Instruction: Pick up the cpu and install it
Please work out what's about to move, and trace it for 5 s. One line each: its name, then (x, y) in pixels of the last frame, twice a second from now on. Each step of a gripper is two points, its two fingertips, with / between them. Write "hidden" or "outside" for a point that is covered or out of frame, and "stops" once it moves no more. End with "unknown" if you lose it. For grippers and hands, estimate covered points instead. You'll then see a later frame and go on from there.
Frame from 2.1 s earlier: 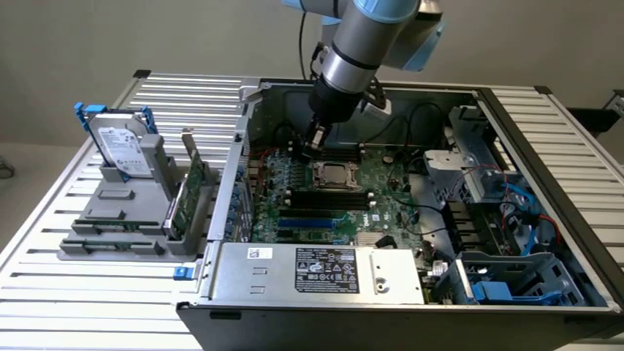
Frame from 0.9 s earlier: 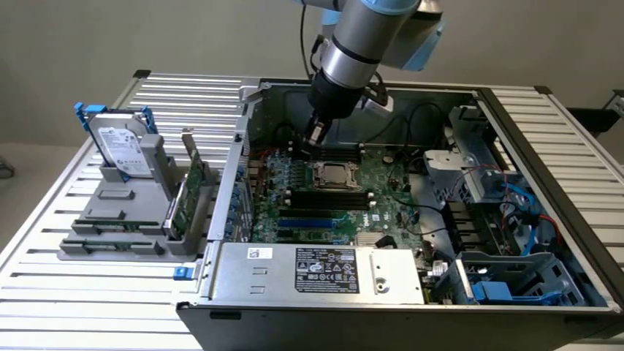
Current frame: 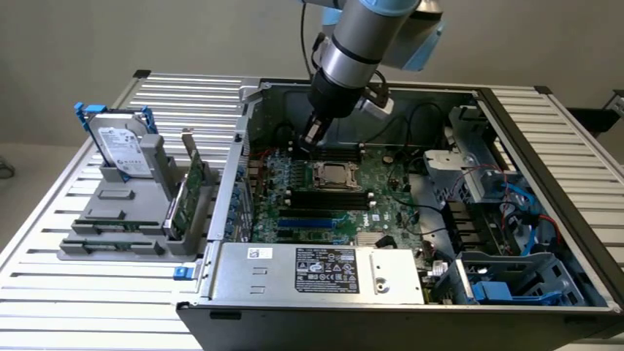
gripper: (304, 156)/(304, 156) (304, 154)/(304, 154) (305, 153)/(305, 153) (306, 151)/(306, 151) (307, 150)/(307, 150) (308, 148)/(308, 148) (310, 147)/(310, 147) (311, 146)/(312, 146) (313, 145)/(313, 145) stops

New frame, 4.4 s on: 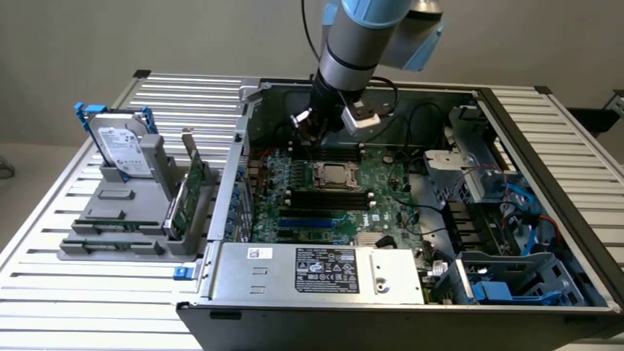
gripper: (315, 144)/(315, 144) (317, 144)/(317, 143) (313, 144)/(313, 144) (304, 144)/(304, 144) (302, 141)/(302, 141) (302, 138)/(303, 138) (303, 136)/(303, 136) (302, 134)/(303, 134) (298, 137)/(298, 137) (291, 138)/(291, 138) (287, 140)/(287, 139)

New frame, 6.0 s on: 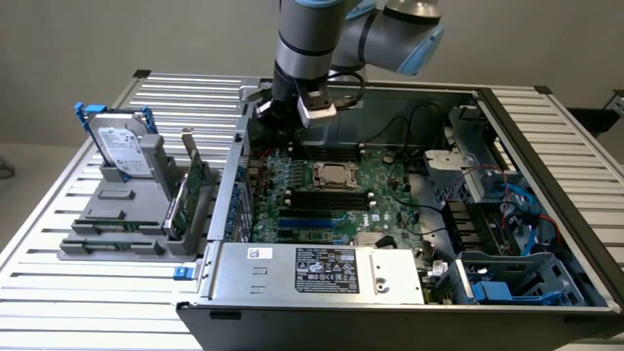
metal CPU socket lever: (305, 152) (305, 152) (306, 151) (307, 150) (310, 149) (314, 148) (319, 147) (327, 147) stops
gripper: (288, 139)/(288, 139) (289, 137)/(289, 137) (291, 136)/(291, 136) (295, 135)/(295, 135) (300, 134)/(300, 134) (306, 134)/(307, 134) (313, 134)/(313, 133) (317, 134)/(317, 134) (319, 136)/(320, 136) (320, 139)/(320, 139) (320, 143)/(320, 143)

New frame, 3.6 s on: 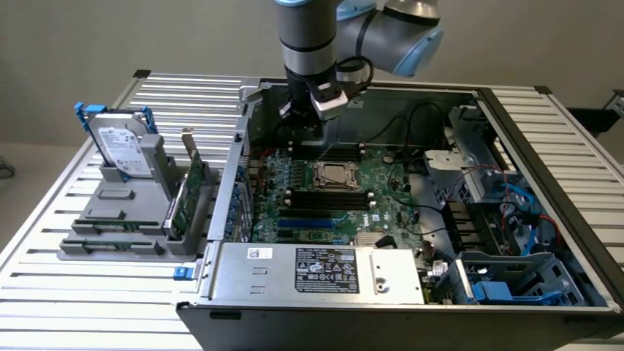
gripper: (317, 134)/(318, 134) (319, 136)/(320, 136) (320, 140)/(320, 140) (320, 144)/(320, 144) (320, 147)/(320, 147) (319, 151)/(320, 151) stops

